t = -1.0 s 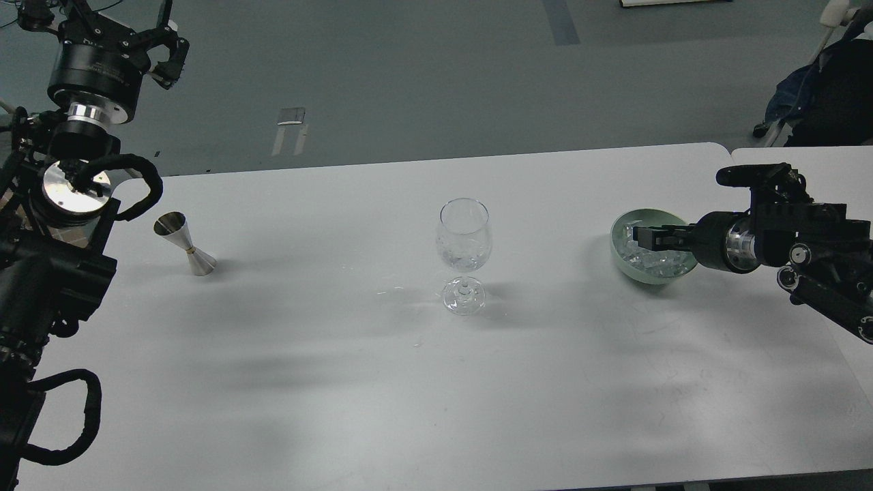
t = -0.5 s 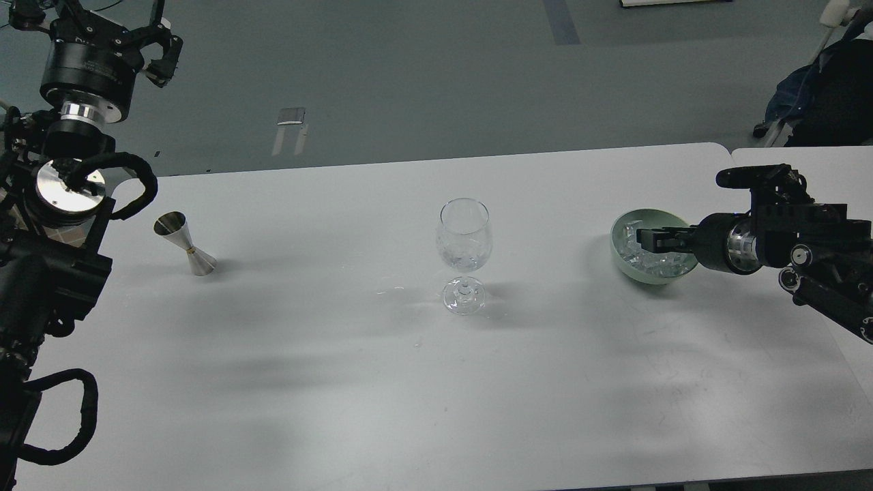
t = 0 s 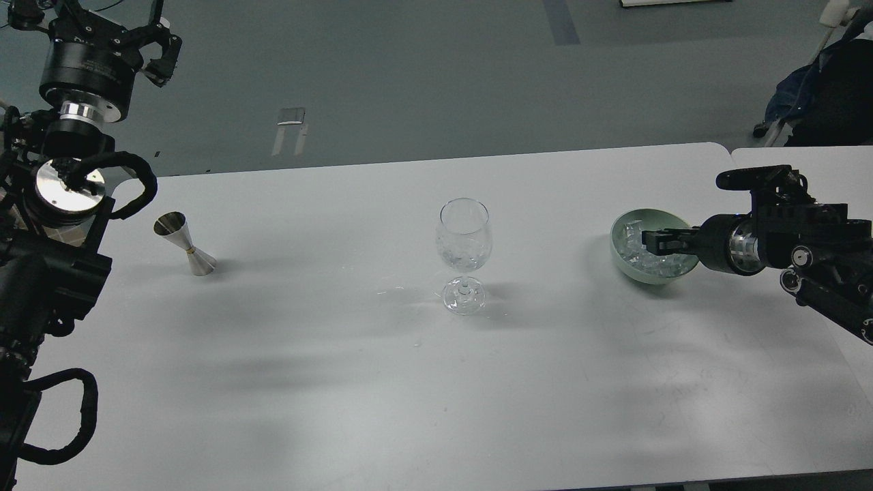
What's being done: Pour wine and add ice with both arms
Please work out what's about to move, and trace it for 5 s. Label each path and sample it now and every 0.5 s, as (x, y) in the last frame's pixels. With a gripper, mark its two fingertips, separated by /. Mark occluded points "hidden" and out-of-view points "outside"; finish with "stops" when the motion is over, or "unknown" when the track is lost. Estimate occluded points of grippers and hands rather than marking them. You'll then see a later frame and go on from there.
clear ice cube: (648, 243) (648, 243) (643, 176) (576, 143) (509, 164) (458, 181) (465, 181) (471, 181) (466, 240) (465, 252) (465, 252)
robot's left gripper: outside outside outside outside outside outside outside outside outside outside outside/(130, 15)
robot's right gripper: (645, 241)/(663, 239) (655, 245)/(655, 245) (646, 183)/(646, 183) (527, 128)/(527, 128) (449, 169)/(449, 169) (451, 192)/(451, 192) (457, 193)/(464, 188) (458, 193)/(467, 187) (452, 199)/(471, 185) (437, 38)/(488, 31) outside

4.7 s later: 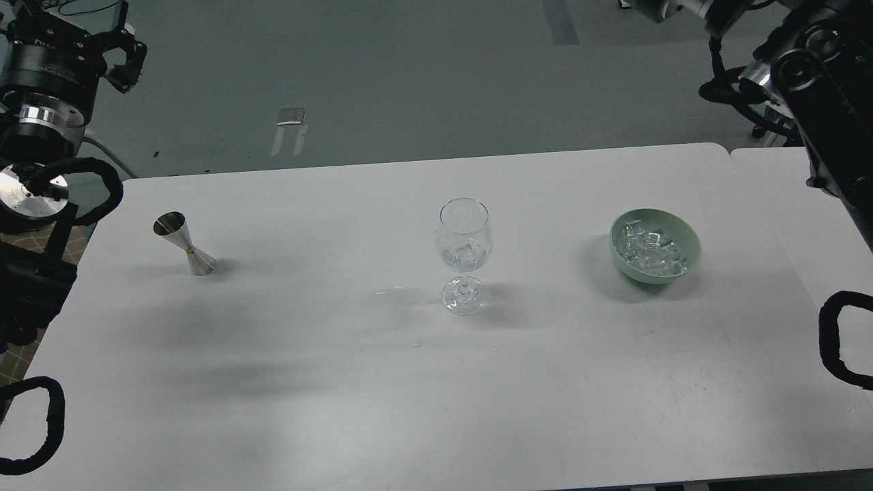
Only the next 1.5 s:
robot's left gripper: outside/(117, 3) outside/(148, 28) outside/(189, 39) (126, 3)/(199, 44)

